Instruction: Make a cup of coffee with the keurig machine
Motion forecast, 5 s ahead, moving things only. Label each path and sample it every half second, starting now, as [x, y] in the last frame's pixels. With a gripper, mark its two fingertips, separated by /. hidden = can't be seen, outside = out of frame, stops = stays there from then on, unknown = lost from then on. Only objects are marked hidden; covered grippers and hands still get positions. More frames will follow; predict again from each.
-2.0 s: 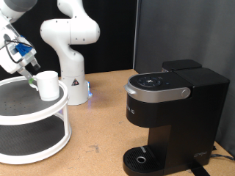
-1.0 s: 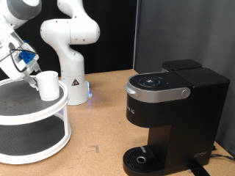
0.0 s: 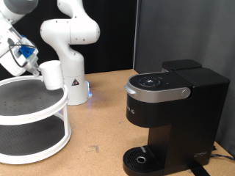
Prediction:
white mug: [51, 75] [52, 59] [63, 71] [80, 78] [91, 86] [91, 100] [97, 119] [101, 131] [116, 136] [131, 141] [137, 142]
gripper: [37, 82]/[38, 79] [39, 70]/[39, 70] [40, 60]/[40, 60] [54, 70]/[55, 69] [71, 77]/[72, 76] [77, 81]/[77, 80] [78, 100]/[79, 99] [85, 117]/[86, 116] [91, 126]/[92, 125] [105, 131]/[106, 130] [119, 136]/[119, 135]

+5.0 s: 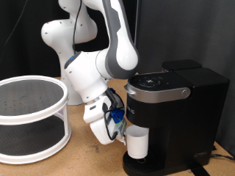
gripper: [119, 136]/[119, 135] [124, 137]/[124, 136] [123, 139]/[125, 135] [113, 144]/[119, 130] [99, 138]/[106, 123] [98, 132]/[105, 117] [96, 115]/[104, 100] [96, 102]/[103, 88] [101, 78]/[107, 67] [102, 58]/[108, 49] [115, 47]/[117, 40]

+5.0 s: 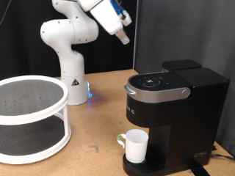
gripper: [115, 47]/[117, 40] [130, 45]/[127, 37] [138, 34]/[130, 32] [157, 21]/[146, 24] [162, 32]/[149, 30] [162, 49]/[148, 44] [157, 59]/[148, 55] [151, 68]/[147, 66] [147, 77]/[147, 77] [147, 82]/[147, 82] [148, 83]/[148, 83]

